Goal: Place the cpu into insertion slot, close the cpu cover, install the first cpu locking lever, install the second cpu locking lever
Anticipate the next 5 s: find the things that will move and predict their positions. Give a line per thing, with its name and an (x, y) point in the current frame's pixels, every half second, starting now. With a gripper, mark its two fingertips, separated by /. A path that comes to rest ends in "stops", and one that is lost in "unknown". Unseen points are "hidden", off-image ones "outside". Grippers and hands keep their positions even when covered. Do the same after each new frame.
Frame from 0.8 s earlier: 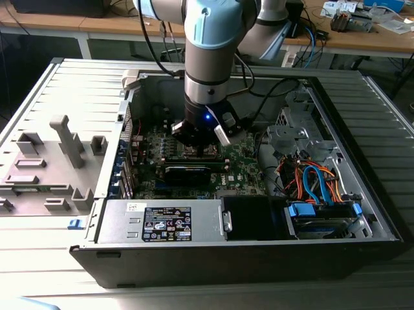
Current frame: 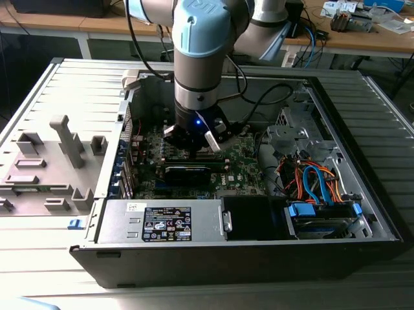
gripper: (193, 156)/(193, 156) (189, 157)/(189, 157) (184, 158)/(184, 158) (183, 158)/(182, 158) (182, 159)/(182, 159) (181, 158)/(181, 158) (181, 157)/(181, 157) (181, 155)/(181, 155) (181, 154)/(181, 155) (181, 153)/(181, 153) (187, 150)/(186, 150)

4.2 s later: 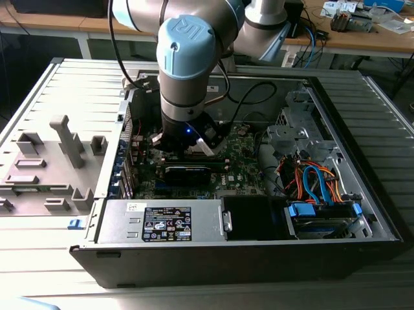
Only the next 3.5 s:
gripper: (181, 155)/(181, 155) (182, 151)/(182, 151) (190, 149)/(190, 149) (197, 144)/(197, 144) stops

